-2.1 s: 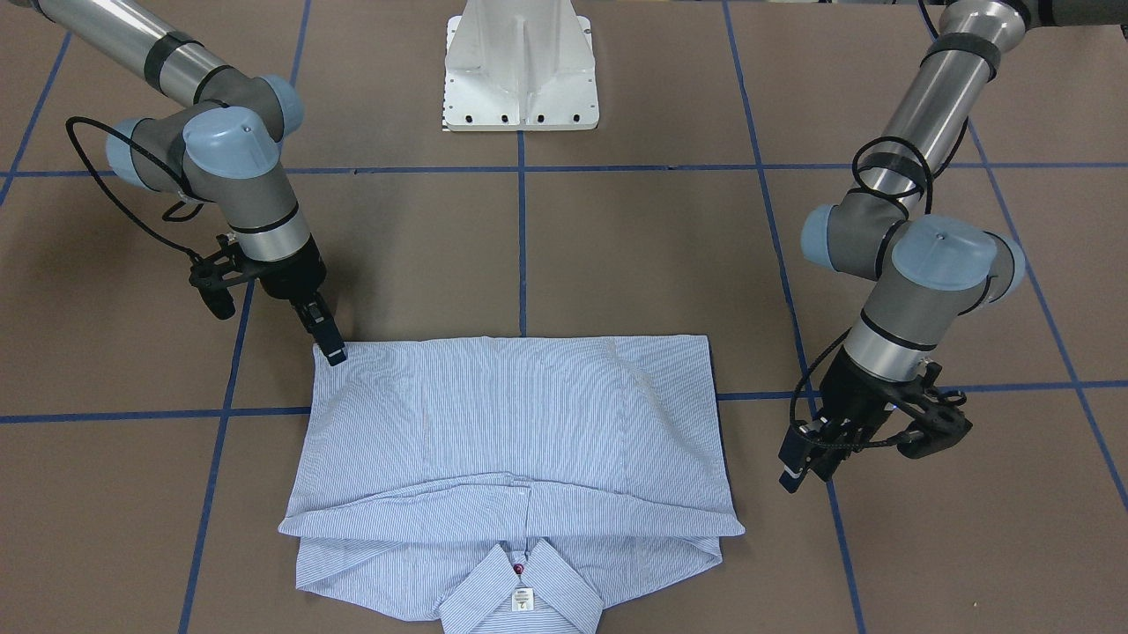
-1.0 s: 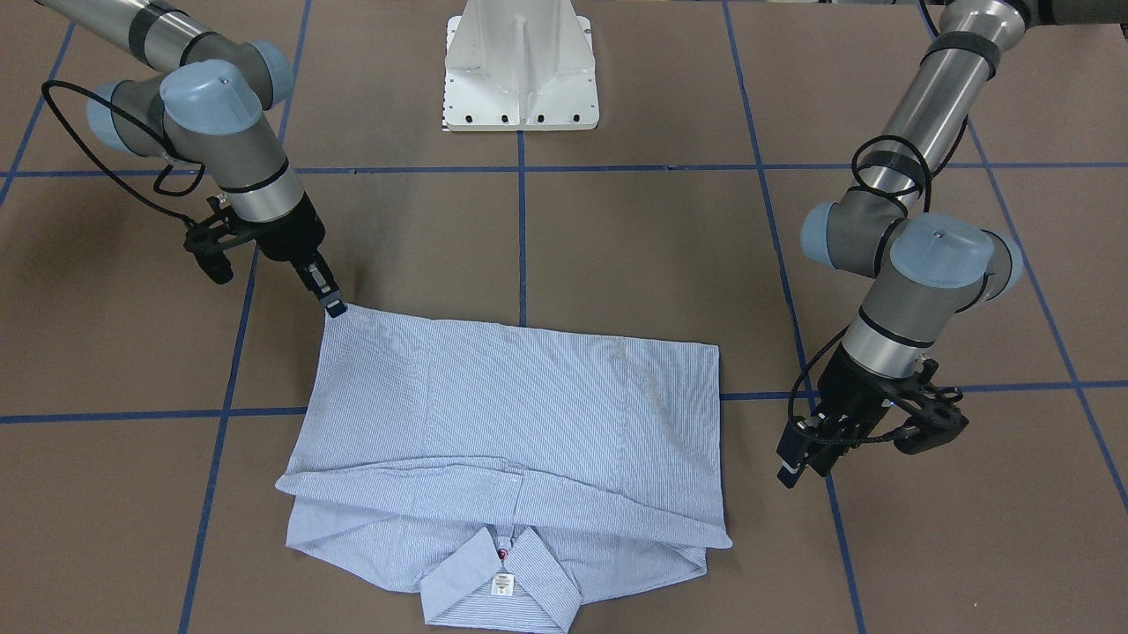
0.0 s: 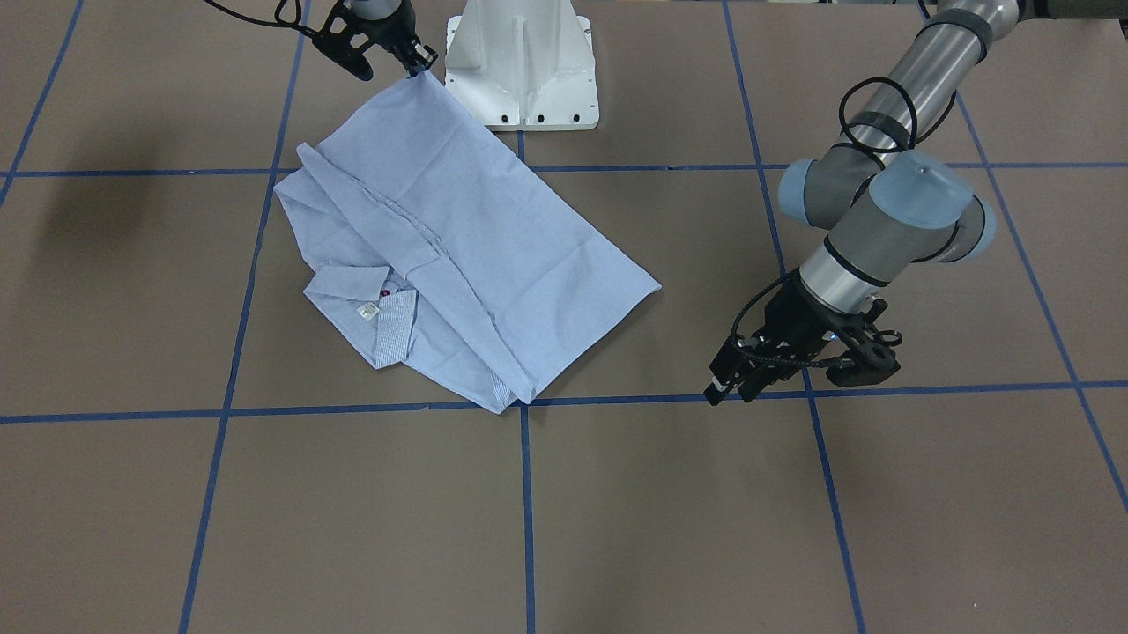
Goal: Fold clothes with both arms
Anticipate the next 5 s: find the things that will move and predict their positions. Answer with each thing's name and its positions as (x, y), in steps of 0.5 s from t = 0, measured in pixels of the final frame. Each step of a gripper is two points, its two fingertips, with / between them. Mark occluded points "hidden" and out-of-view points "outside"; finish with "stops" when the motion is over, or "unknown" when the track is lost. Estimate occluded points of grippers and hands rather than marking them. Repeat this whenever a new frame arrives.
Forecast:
light blue striped shirt: (451, 248) (451, 248) (451, 248) (451, 248) (451, 248) (460, 252) (470, 257) (497, 303) (524, 351) stops
robot's left gripper: (741, 401)/(709, 403) (707, 327)/(680, 330) (678, 275)/(654, 281) (649, 261)/(626, 268) (643, 265)/(624, 270) (639, 271)/(631, 274) (650, 295)/(650, 295) (664, 411)/(664, 411) (654, 495)/(654, 495) (730, 513)/(700, 521) (789, 416)/(757, 420)
robot's right gripper: (416, 74)/(415, 73) (424, 74)/(398, 51) (395, 154)/(364, 116) (379, 216)/(350, 175) (377, 222)/(348, 181) (374, 225)/(345, 183) (372, 227)/(344, 185) (373, 227)/(345, 185) (392, 228)/(362, 189) (443, 241)/(410, 206) (504, 193)/(454, 174)

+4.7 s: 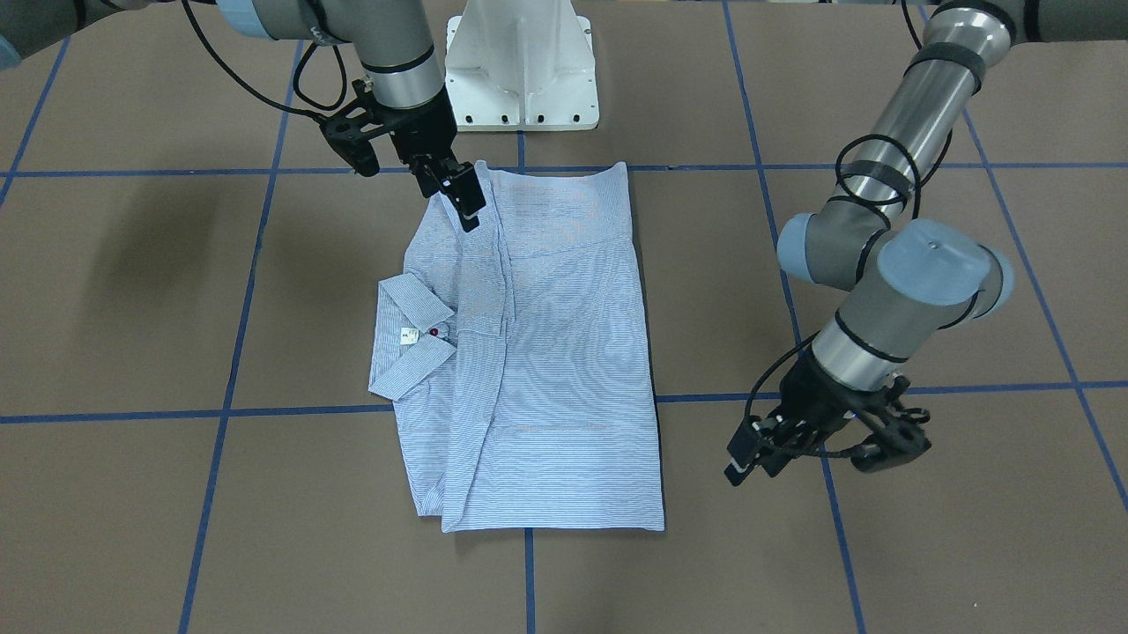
robot's left gripper: (762, 478)/(727, 485) (795, 397)/(762, 401) (799, 386)/(767, 390) (797, 385)/(765, 388) (796, 384)/(764, 388) (796, 384)/(764, 388) (795, 384)/(764, 388) (794, 383)/(762, 386) stops
robot's right gripper: (470, 229)/(433, 198) (506, 176)/(450, 166) (496, 169)/(439, 172) (505, 182)/(451, 186) (491, 186)/(438, 189) (455, 181)/(402, 185) (420, 171)/(364, 175) (454, 184)/(398, 190) (489, 217)/(434, 224) (484, 226)/(429, 232) (480, 232)/(425, 238)

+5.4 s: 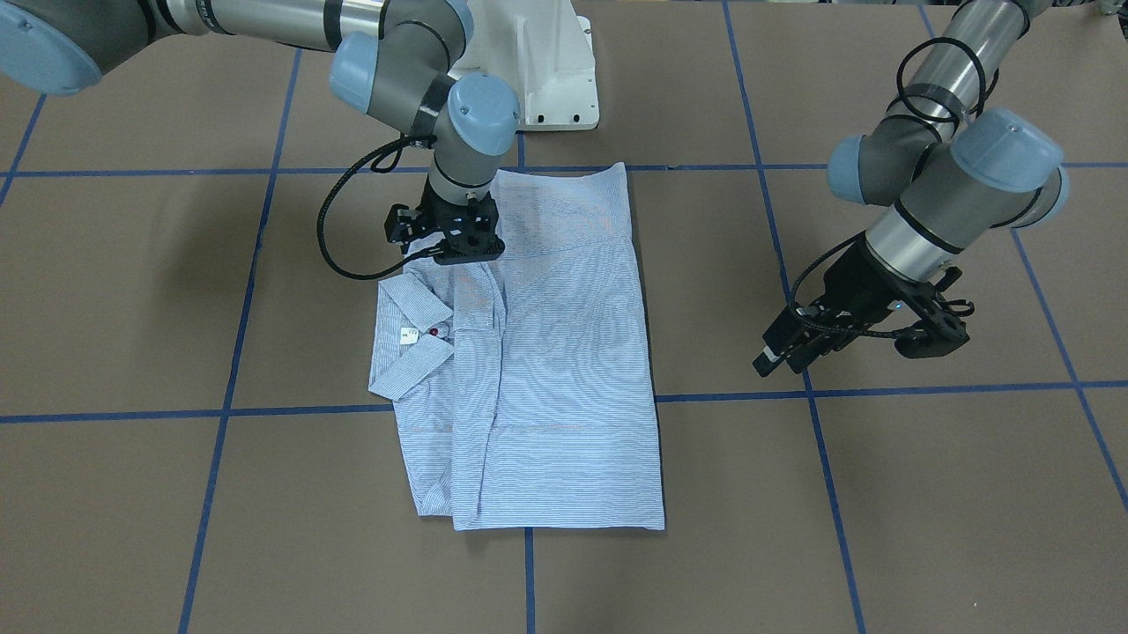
robot's right gripper: (461, 246)/(404, 251) (419, 252)/(359, 257) (400, 235)/(338, 237) (440, 219)/(381, 204) (468, 216)/(427, 190) (455, 213)/(433, 183) (457, 204)/(437, 174) (459, 203)/(439, 176) (456, 212)/(437, 188) (456, 209)/(441, 188) (451, 197)/(449, 194)

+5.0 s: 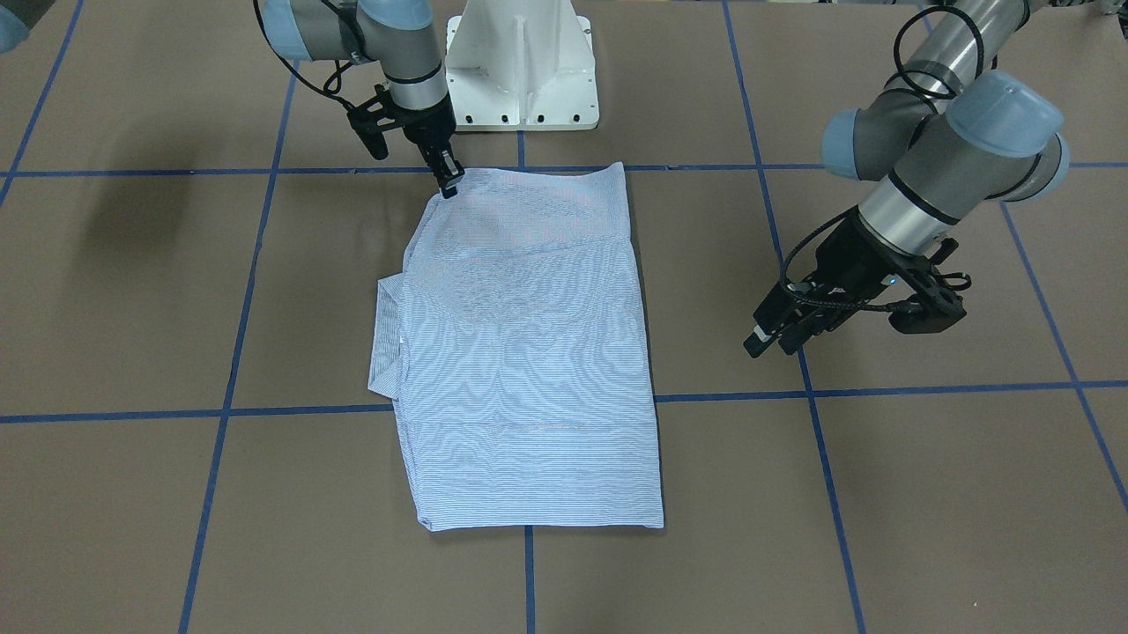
robot's left gripper: (782, 351)/(750, 353) (775, 343)/(744, 347) (700, 265)/(673, 268) (637, 201)/(614, 205) (623, 186)/(602, 190) (615, 181)/(597, 185) (605, 178)/(596, 180) (601, 175)/(600, 175) (589, 124)/(589, 124) (602, 142)/(602, 142) (612, 224)/(612, 224)
robot's right gripper: (452, 198)/(449, 194) (451, 192)/(450, 190) (444, 190)/(443, 189) (435, 187)/(435, 186) (436, 186)/(435, 185) (436, 186)/(435, 185) (437, 185)/(435, 184) (437, 183)/(436, 182) (426, 164)/(426, 163) (416, 199)/(415, 197) (432, 287)/(432, 285)

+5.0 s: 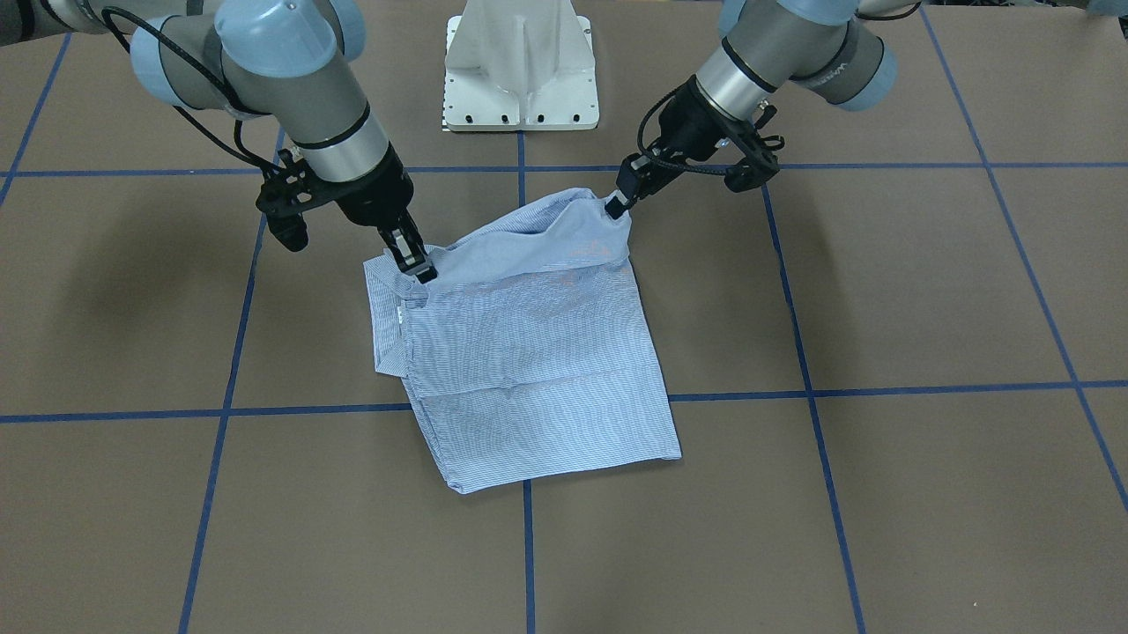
light blue striped shirt: (525, 349) (528, 377) (531, 406) (534, 434) (531, 440) stops
robot's left gripper: (611, 216)/(610, 216) (637, 303)/(637, 303) (662, 374)/(662, 375) (664, 426)/(664, 426) (703, 505)/(687, 515) (762, 497)/(731, 516) (849, 438)/(814, 440) (974, 407)/(930, 393) (1122, 349)/(1070, 329) outside/(1118, 293) outside
robot's right gripper: (430, 278)/(429, 276) (455, 361)/(453, 359) (465, 418)/(464, 416) (462, 463)/(461, 461) (457, 536)/(441, 499) (441, 571)/(409, 498) (319, 531)/(279, 472) (138, 444)/(76, 411) outside outside outside

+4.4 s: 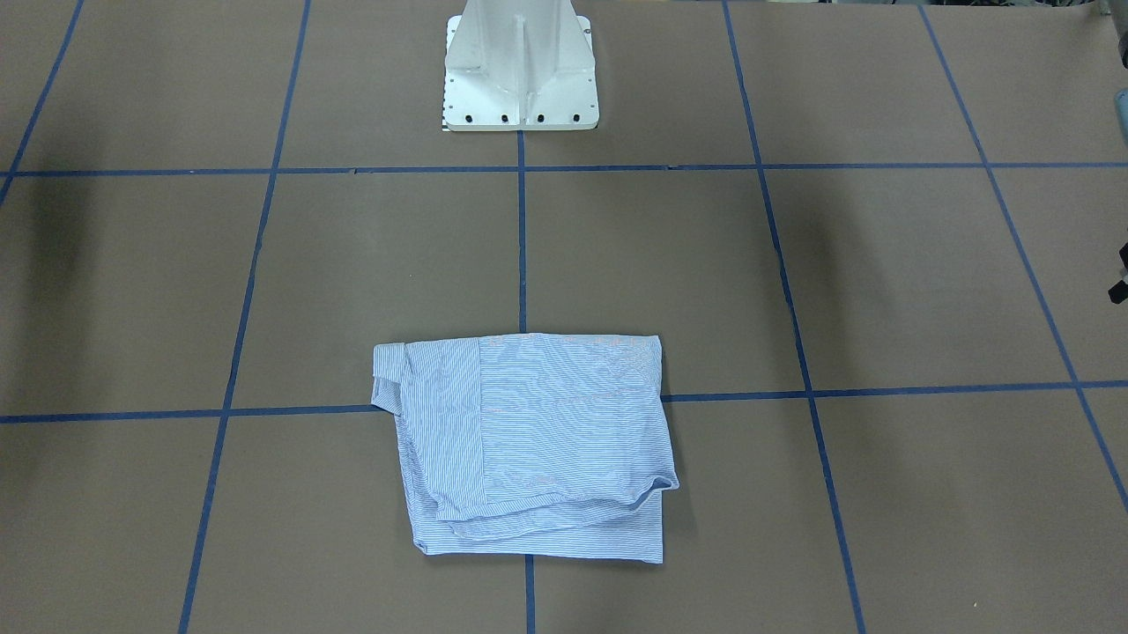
robot's left gripper: outside/(1113, 299) outside outside outside outside outside outside outside outside outside outside

